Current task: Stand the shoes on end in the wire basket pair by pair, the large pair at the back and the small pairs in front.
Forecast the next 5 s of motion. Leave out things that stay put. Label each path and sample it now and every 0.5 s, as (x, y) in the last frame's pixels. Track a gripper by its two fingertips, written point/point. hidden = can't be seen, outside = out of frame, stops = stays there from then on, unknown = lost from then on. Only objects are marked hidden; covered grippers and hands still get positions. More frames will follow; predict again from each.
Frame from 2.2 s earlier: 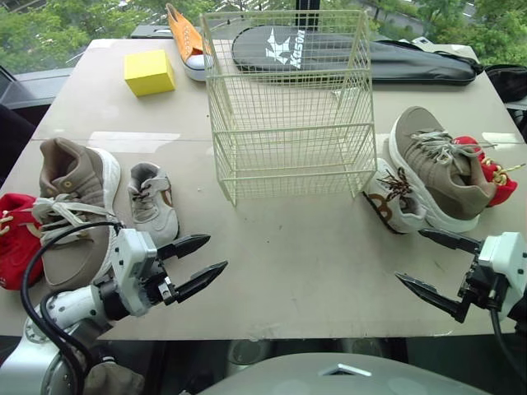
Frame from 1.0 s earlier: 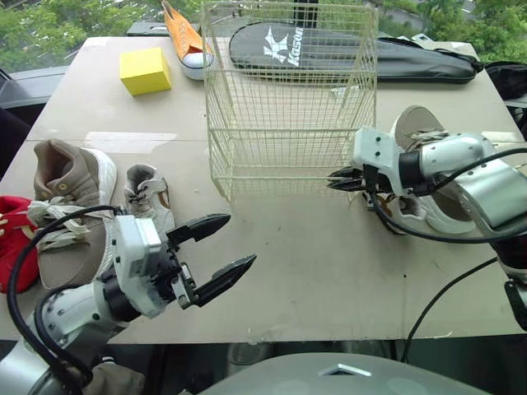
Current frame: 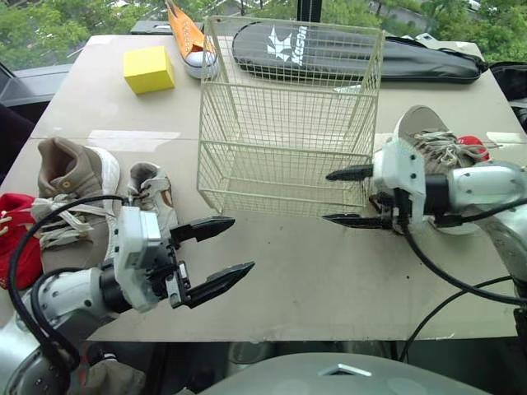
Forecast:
cream wire basket: (288, 118) (284, 118) (281, 118) (278, 118) (278, 118) (279, 117) stops
large taupe sneaker: (441, 168) (436, 165) (431, 162) (428, 142) (443, 72) (394, 61) (285, 150) (278, 181) (280, 53) (289, 55) (313, 36)
large taupe sneaker: (78, 214) (74, 217) (71, 220) (68, 222) stops
small white shoe with brown laces: (398, 198) (394, 196) (391, 194) stops
small white shoe with strap: (153, 204) (150, 206) (147, 208) stops
small red shoe with yellow laces: (486, 171) (481, 169) (476, 167) (474, 165) (476, 166) (476, 166) (477, 166) (480, 165) (480, 166) (476, 164) (474, 162)
left gripper: (235, 221)/(254, 263) (263, 206)/(280, 249) (290, 191)/(305, 235) (308, 170)/(324, 212) (283, 90)/(301, 114) (220, 0)/(236, 0) (205, 45)/(219, 47) (254, 156)/(263, 166) (243, 22)/(253, 26) (245, 35)/(261, 48) (243, 72)/(263, 92)
right gripper: (325, 177)/(322, 216) (378, 180)/(371, 207) (430, 184)/(420, 197) (466, 172)/(454, 178) (473, 152)/(461, 158) outside (407, 89)/(399, 120) (385, 85)/(377, 118) (410, 61)/(387, 101) (364, 53)/(348, 78) (336, 48)/(325, 63)

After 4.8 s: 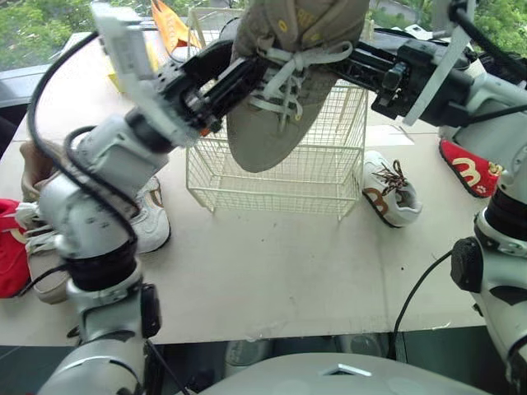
cream wire basket: (278, 114) (278, 114) (278, 114) (278, 114) (278, 114) (278, 114) (289, 114) (288, 115) (283, 116) (280, 120) (275, 119)
large taupe sneaker: (294, 56) (342, 7) (338, 43) (322, 59) (319, 63) (319, 63) (332, 63) (330, 63) (324, 64) (322, 68) (315, 68)
large taupe sneaker: (66, 222) (66, 222) (66, 222) (66, 222) (66, 222) (66, 222) (41, 141) (138, 45) (245, 19) (261, 46) (249, 51)
left gripper: (247, 43)/(265, 61) (236, 115)/(260, 138) (221, 112)/(249, 137) (177, 111)/(205, 129) (121, 161)/(139, 173) (62, 224)/(67, 230) outside (169, 0)/(181, 0) (214, 20)/(231, 37) (210, 56)/(237, 74) (189, 89)/(217, 97)
right gripper: (336, 48)/(325, 63) outside (375, 12)/(368, 22) (387, 47)/(365, 91) (363, 94)/(351, 156) (330, 143)/(336, 221) (340, 137)/(339, 212) (371, 114)/(354, 184) (406, 100)/(371, 170) (416, 104)/(377, 171) (396, 86)/(363, 146)

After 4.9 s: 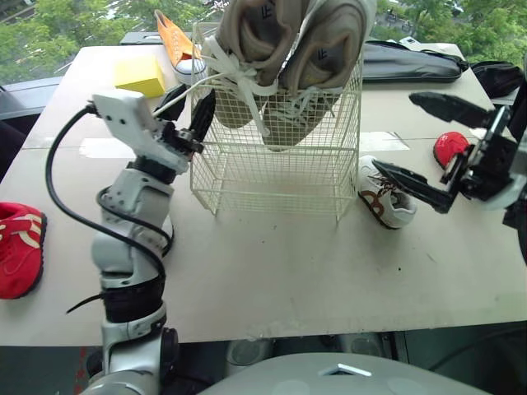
cream wire basket: (276, 119) (270, 118) (262, 118) (267, 118) (277, 117) stops
large taupe sneaker: (317, 68) (309, 67) (301, 66) (306, 66) (321, 66) stops
large taupe sneaker: (251, 51) (240, 50) (226, 50) (232, 50) (245, 48) (241, 49) (240, 49) (239, 49) (237, 49) (237, 49) (242, 48)
small white shoe with brown laces: (387, 193) (384, 191) (379, 189) (381, 190) (391, 193) (389, 192) (387, 192) (387, 192) (387, 192) (385, 190) (443, 183)
small red shoe with yellow laces: (468, 166) (464, 163) hidden hidden (473, 165) (470, 164) (469, 165) (466, 170) (464, 175) (461, 176) (466, 178)
left gripper: (185, 84)/(213, 90) (204, 110)/(232, 127) (217, 132)/(246, 158) (216, 141)/(246, 167) (285, 167)/(299, 213) (302, 179)/(315, 227) (311, 185)/(323, 232) (308, 181)/(321, 226) (306, 181)/(318, 224) (309, 181)/(321, 224) (308, 159)/(325, 193)
right gripper: (408, 96)/(372, 162) (346, 43)/(324, 82) (290, 0)/(282, 4) (288, 0)/(282, 2) (464, 113)/(422, 147) (476, 146)/(448, 169) (487, 168)/(471, 184) (491, 177)/(469, 192) (474, 211)/(444, 229) (417, 210)/(397, 217) (475, 188)/(466, 204)

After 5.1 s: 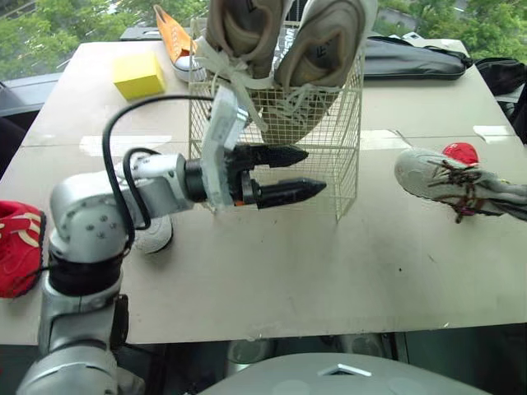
large taupe sneaker: (319, 66) (321, 60) (329, 58) (327, 58) (322, 58) (318, 59) stops
small white shoe with brown laces: (457, 181) (356, 182) (317, 170) (314, 121) (308, 103) (309, 90) (323, 89) (289, 167) stops
left gripper: (308, 154)/(326, 185) (312, 165)/(325, 194) (295, 169)/(304, 179) (286, 128)/(300, 137) (273, 124)/(291, 140) (257, 137)/(277, 162) (242, 171)/(262, 206) (250, 178)/(270, 211) (260, 175)/(280, 208) (263, 174)/(285, 207) (267, 177)/(288, 209)
right gripper: (492, 183)/(486, 202) (389, 159)/(397, 178) (382, 125)/(383, 181) (340, 125)/(329, 146) (332, 117)/(322, 128) (340, 94)/(333, 104) (368, 51)/(362, 63) (349, 107)/(339, 130) (317, 138)/(307, 172) (303, 153)/(295, 178) (302, 149)/(295, 170)

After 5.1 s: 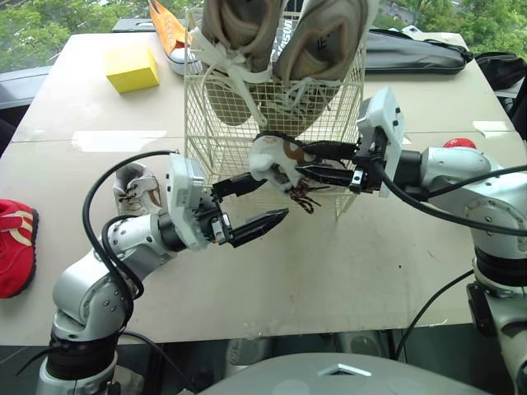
small white shoe with brown laces: (291, 167) (293, 168) (293, 168) (293, 168) (293, 167) (290, 168) (297, 143) (323, 68) (325, 70) (321, 90) (317, 110)
left gripper: (268, 178)/(288, 210) (267, 178)/(288, 210) (267, 178)/(288, 210) (265, 178)/(287, 210) (262, 179)/(284, 210) (260, 183)/(283, 215) (246, 182)/(267, 219) (234, 172)/(257, 211) (204, 181)/(222, 211) (169, 195)/(181, 212) (135, 208)/(140, 214)
right gripper: (301, 148)/(295, 169) (301, 154)/(295, 169) (301, 153)/(298, 161) (311, 140)/(304, 154) (316, 135)/(304, 158) (302, 153)/(298, 166) (310, 134)/(305, 144) (343, 69)/(336, 80) (345, 87)/(343, 113) (340, 125)/(343, 170) (335, 163)/(343, 227)

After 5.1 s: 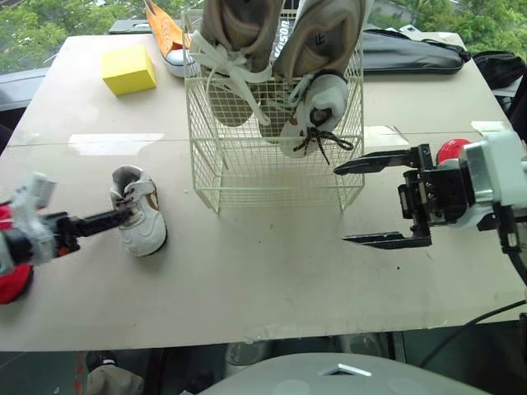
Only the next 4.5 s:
cream wire basket: (274, 111) (287, 111) (294, 111) (291, 112) (288, 114) (287, 114) (286, 114) (286, 114) (277, 114) (279, 110)
large taupe sneaker: (315, 57) (327, 56) (333, 56) (331, 59) (328, 61) (327, 63) (326, 63) (325, 63) (315, 61) (320, 56)
large taupe sneaker: (238, 44) (253, 41) (261, 41) (259, 44) (256, 47) (255, 49) (254, 49) (253, 49) (244, 48) (245, 42)
small white shoe with brown laces: (316, 114) (326, 114) (331, 114) (328, 115) (325, 116) (324, 117) (324, 117) (324, 117) (315, 116) (320, 113)
small white shoe with strap: (139, 210) (163, 115) (190, 66) (223, 88) (255, 109) (268, 118) (268, 118) (268, 118) (260, 116) (262, 113)
small red shoe with yellow laces: (462, 175) (471, 180) (475, 182) (473, 181) (472, 181) (470, 180) (469, 179) (467, 179) (443, 197) (367, 186)
left gripper: (128, 211)/(132, 215) (150, 123)/(157, 129) (175, 81)/(187, 93) (206, 109)/(223, 132) (236, 137)/(260, 170) (262, 152)/(285, 190) (284, 159)/(303, 199) (305, 166)/(322, 207) (316, 153)/(327, 181) (317, 168)/(335, 200)
right gripper: (333, 171)/(343, 239) (346, 152)/(343, 211) (367, 144)/(354, 194) (403, 153)/(381, 193) (439, 162)/(408, 191) (458, 170)/(430, 194) (467, 178)/(447, 201) (476, 186)/(464, 208) (476, 192)/(478, 217) (398, 168)/(414, 190)

